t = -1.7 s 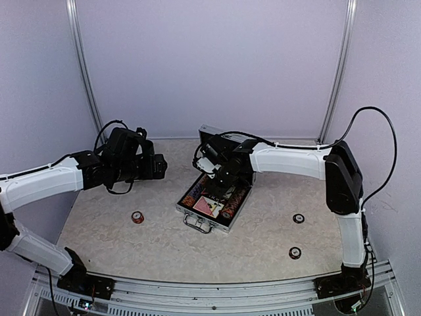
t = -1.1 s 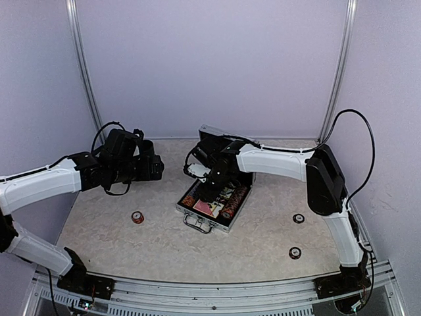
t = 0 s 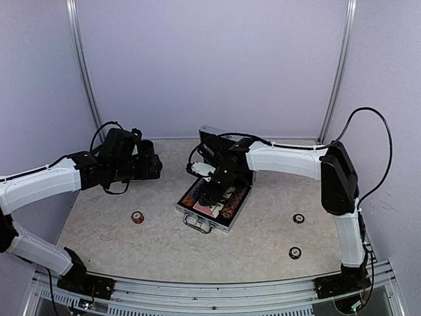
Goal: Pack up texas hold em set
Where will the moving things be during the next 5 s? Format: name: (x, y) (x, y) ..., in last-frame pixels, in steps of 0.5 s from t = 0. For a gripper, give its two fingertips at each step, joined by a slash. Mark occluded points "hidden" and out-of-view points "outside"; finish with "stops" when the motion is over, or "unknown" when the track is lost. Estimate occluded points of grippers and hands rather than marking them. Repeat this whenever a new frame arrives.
robot's left gripper: (135, 167)/(161, 165) (129, 185)/(154, 184) (124, 201)/(148, 199) (125, 213)/(148, 213) (128, 216)/(146, 217) (128, 217)/(145, 218) (130, 217)/(144, 217) (131, 217)/(144, 218) stops
robot's right gripper: (203, 202)/(214, 188) (229, 204)/(244, 188) (233, 214)/(248, 199) (233, 218)/(247, 202) (232, 220)/(246, 205) (231, 221)/(245, 206) (232, 223)/(245, 208) stops

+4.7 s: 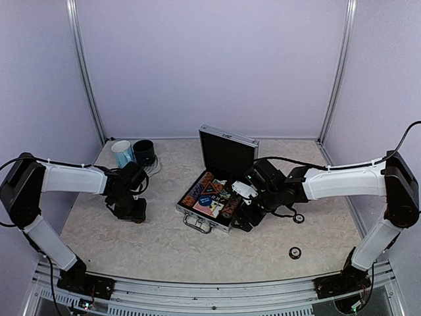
robot's left gripper: (133, 218)/(145, 218) (134, 218)/(144, 218) (134, 215)/(144, 215) (149, 210)/(159, 212) (173, 209)/(183, 214) (178, 214)/(188, 220) (180, 215)/(190, 222) (183, 214)/(193, 222) stops
robot's right gripper: (232, 225)/(246, 210) (234, 223)/(248, 209) (236, 215)/(251, 201) (220, 210)/(234, 199) (206, 210)/(216, 207) (204, 207)/(210, 210) (199, 207)/(204, 212) (197, 206)/(200, 212) (193, 211)/(195, 217) (189, 212)/(191, 217) (188, 213)/(190, 217)

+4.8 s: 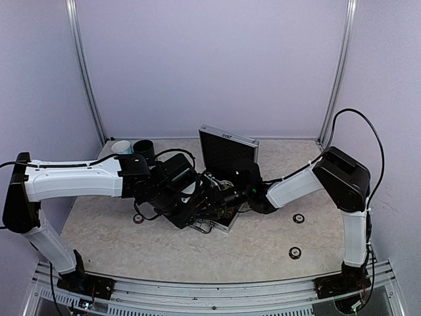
red poker chip: hidden hidden hidden hidden (196, 211) (215, 204) (222, 211) (222, 215) (222, 216) hidden hidden
robot's left gripper: (184, 215)/(193, 222) (184, 215)/(193, 222) (183, 214)/(192, 222) (179, 211)/(196, 225) (170, 201)/(193, 217) (143, 186)/(167, 190) (145, 189)/(168, 192) (145, 190)/(169, 193) stops
robot's right gripper: (189, 213)/(190, 217) (188, 214)/(189, 217) (188, 214)/(189, 216) (188, 214)/(189, 215) (195, 212)/(196, 213) (214, 199)/(215, 198) (222, 211)/(223, 209) (221, 214)/(222, 212) (222, 217)/(224, 215) stops

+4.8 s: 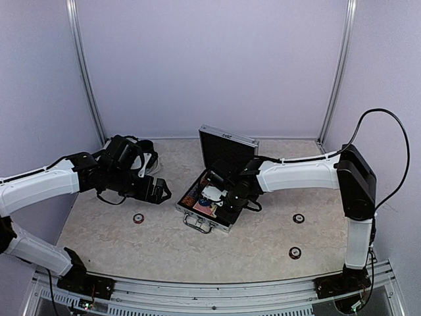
robot's left gripper: (147, 192)/(170, 195) (148, 192)/(171, 196) (148, 193)/(171, 196) (148, 193)/(171, 196) (149, 193)/(171, 197) (149, 194)/(172, 198) (149, 194)/(171, 198) (144, 192)/(167, 195) (133, 194)/(157, 193) (128, 215)/(149, 213) (129, 218)/(147, 219)
robot's right gripper: (223, 217)/(225, 215) (223, 218)/(225, 215) (223, 219)/(225, 214) (223, 218)/(225, 213) (224, 216)/(226, 212) (225, 214)/(227, 210) (224, 216)/(227, 210) (222, 216)/(225, 210) (221, 212)/(225, 205) (221, 215)/(225, 208) (221, 217)/(225, 210)

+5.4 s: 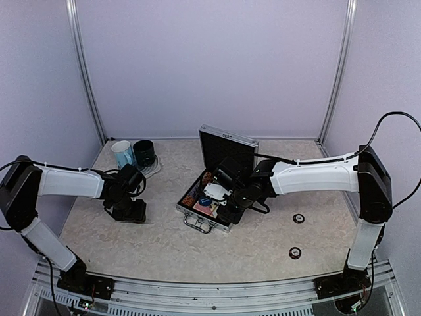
robot's left gripper: (130, 218)/(145, 219) (134, 218)/(148, 219) (138, 218)/(148, 219) (139, 219)/(149, 220) (148, 213)/(158, 215) (167, 202)/(177, 204) (184, 204)/(194, 208) (193, 211)/(203, 217) stops
robot's right gripper: (221, 218)/(225, 210) (221, 218)/(225, 210) (221, 218)/(225, 210) (221, 217)/(225, 210) (215, 215)/(220, 209) (213, 207)/(220, 205) (204, 200)/(211, 202) (202, 204)/(208, 207) (200, 208)/(203, 210) (197, 212)/(199, 213) (197, 212)/(199, 213)

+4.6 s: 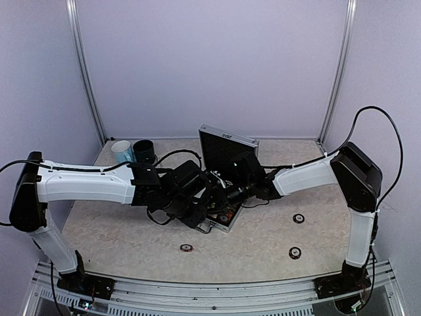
red poker chip: hidden hidden hidden (213, 207) (218, 208) (223, 211) (224, 215) hidden hidden hidden hidden
robot's left gripper: (194, 213)/(204, 219) (194, 213)/(204, 220) (193, 213)/(204, 221) (180, 203)/(205, 219) (165, 197)/(189, 206) (165, 197)/(189, 205) (165, 198)/(189, 207) stops
robot's right gripper: (197, 212)/(199, 213) (197, 212)/(198, 213) (197, 212)/(197, 212) (206, 204)/(206, 204) (218, 203)/(219, 203) (219, 211)/(219, 211) (220, 212)/(220, 212) (221, 215)/(221, 215) stops

